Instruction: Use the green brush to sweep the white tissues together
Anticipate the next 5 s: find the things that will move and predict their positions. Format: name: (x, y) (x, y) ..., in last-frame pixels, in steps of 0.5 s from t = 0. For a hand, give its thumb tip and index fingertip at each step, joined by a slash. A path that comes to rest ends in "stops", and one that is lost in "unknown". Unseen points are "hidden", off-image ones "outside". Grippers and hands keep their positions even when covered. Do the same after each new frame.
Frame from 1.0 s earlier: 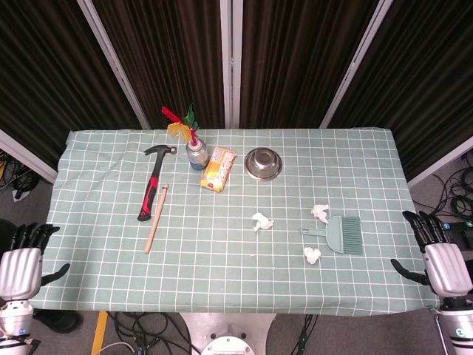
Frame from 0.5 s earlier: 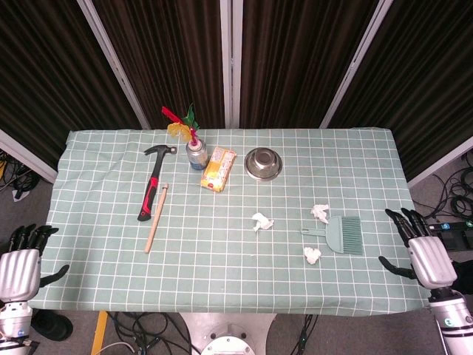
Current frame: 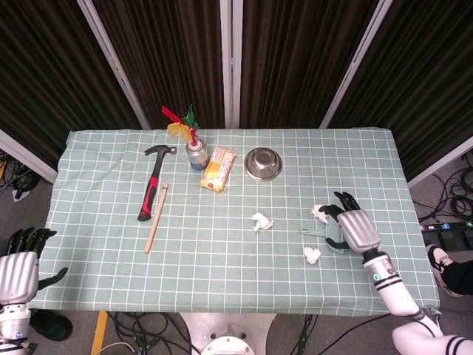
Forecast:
green hand brush: (336, 234) (336, 234) (336, 234) (335, 234) (341, 226) (337, 209) (300, 207) (271, 216) (294, 222) (307, 242) (284, 231)
crumpled white tissue: (320, 213) (320, 213) (320, 213) (319, 212) (319, 206) (317, 206) hidden hidden (268, 217) stops
crumpled white tissue: (312, 255) (312, 255) (312, 255) (312, 255) (312, 255) (312, 255) (312, 255) (312, 255) (311, 255) (306, 254) (278, 243)
right robot hand: (327, 240)/(319, 210) (313, 240)/(307, 219) (313, 239)/(308, 223) (312, 238)/(307, 226) (321, 229)/(316, 217) (321, 208)/(316, 196) (285, 205)/(281, 195) (259, 217)/(253, 207) (286, 223)/(281, 211) (300, 239)/(298, 227) (275, 227)/(274, 216)

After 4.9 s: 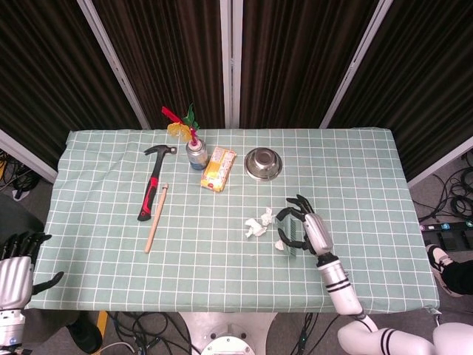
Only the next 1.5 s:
green hand brush: (288, 234) (269, 223) (314, 217) (329, 228)
crumpled white tissue: (268, 217) (260, 214) stops
crumpled white tissue: (256, 228) (250, 222) stops
crumpled white tissue: (282, 245) (264, 235) stops
right robot hand: (279, 229)/(278, 218) (260, 218)/(258, 207) (298, 215)/(296, 204) (317, 222)/(308, 208)

